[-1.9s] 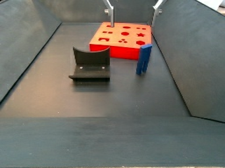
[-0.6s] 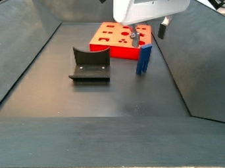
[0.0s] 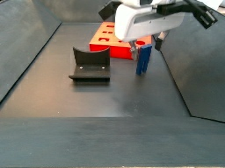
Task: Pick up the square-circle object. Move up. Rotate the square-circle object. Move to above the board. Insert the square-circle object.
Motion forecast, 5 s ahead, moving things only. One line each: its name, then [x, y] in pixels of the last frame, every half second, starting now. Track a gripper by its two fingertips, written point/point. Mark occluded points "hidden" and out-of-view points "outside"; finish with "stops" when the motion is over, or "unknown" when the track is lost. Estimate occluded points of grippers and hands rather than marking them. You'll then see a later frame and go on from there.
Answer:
blue two-pronged square-circle peg: [144, 59] [145, 58] [146, 56] [144, 53] [145, 43] [145, 30] [144, 13] [145, 6] [146, 6] stops
gripper: [136, 58]/[156, 50] [141, 59]/[152, 54] [144, 57]/[152, 53] [141, 55]/[150, 51] [143, 45]/[152, 42] [142, 29]/[151, 26] [141, 5]/[152, 3] outside outside stops

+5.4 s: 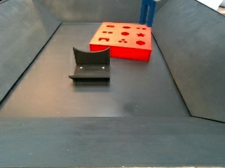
blue two-pronged square-circle peg: [148, 7] [148, 8] [149, 8] [149, 8] [149, 8] [148, 8] [148, 8] [147, 16] [145, 27] [143, 41] [140, 55]
gripper: outside outside outside outside outside outside outside outside [152, 20]/[139, 20] [148, 38]/[136, 38] [145, 53]/[134, 53]

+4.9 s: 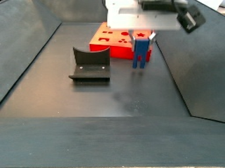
gripper: [146, 50]/[134, 50] [145, 54]/[134, 54] [153, 47]/[127, 47] [157, 33]/[129, 34] [154, 32]/[131, 36] [151, 30]/[134, 38] [147, 29]/[138, 39] [143, 28]/[144, 40] [138, 28]/[149, 40] [134, 29]/[153, 39] [131, 30]/[156, 38]

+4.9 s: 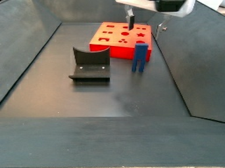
blue two-pronged square-circle peg: [140, 57] [140, 57] [140, 57] [140, 57] [140, 56] [144, 48] [150, 31] [160, 9] [165, 0] hidden hidden
gripper: [132, 30]/[155, 38] [130, 31]/[157, 37] [129, 33]/[157, 35] [129, 42]/[156, 42] [128, 55]/[153, 55] [136, 49]/[148, 49] [143, 30]/[156, 32] [151, 7]/[166, 10] outside outside outside

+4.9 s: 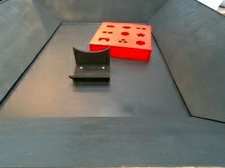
blue two-pronged square-circle peg: hidden hidden hidden hidden hidden [139, 0] [142, 3] [144, 7] [142, 11] [142, 14] [143, 15]
gripper: outside outside outside outside outside outside [138, 1]/[147, 2] [139, 6]/[148, 7] [137, 11]/[146, 12] [138, 14]/[146, 14] [139, 15]/[147, 15]

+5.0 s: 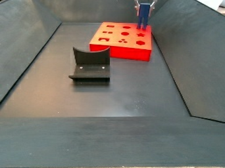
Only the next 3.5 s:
blue two-pronged square-circle peg: [143, 15] [144, 15] [143, 16] [143, 19] [142, 18] [140, 18] [138, 19] [135, 19]
red board with shaped holes: [122, 40] [122, 40] [122, 40] [122, 40] [122, 39] [119, 39] [117, 40] [115, 39]
gripper: [139, 15]/[147, 15] [139, 15]/[148, 15] [138, 15]/[147, 16] [138, 18]/[146, 19] [138, 17]/[146, 18] [135, 17]/[143, 18] [133, 18]/[141, 19] [131, 18]/[139, 19]

